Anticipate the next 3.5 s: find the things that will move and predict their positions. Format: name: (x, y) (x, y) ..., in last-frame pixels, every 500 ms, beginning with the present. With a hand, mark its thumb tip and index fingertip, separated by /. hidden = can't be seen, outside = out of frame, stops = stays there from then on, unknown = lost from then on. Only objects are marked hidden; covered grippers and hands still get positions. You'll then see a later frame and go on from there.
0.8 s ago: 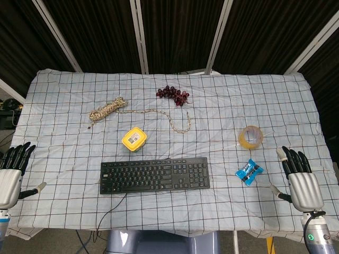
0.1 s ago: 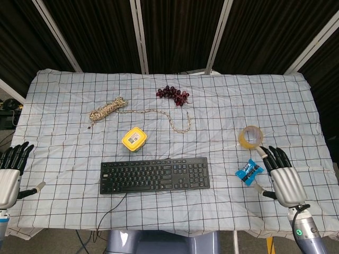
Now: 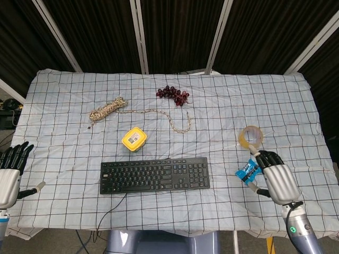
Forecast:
right robot hand: (248, 183)/(250, 146) (213, 179)/(206, 151) (202, 180)/(196, 162) (201, 183)/(194, 165) (197, 182)/(191, 166) (195, 183)/(190, 166) (194, 181)/(189, 164) (213, 168)/(208, 144)

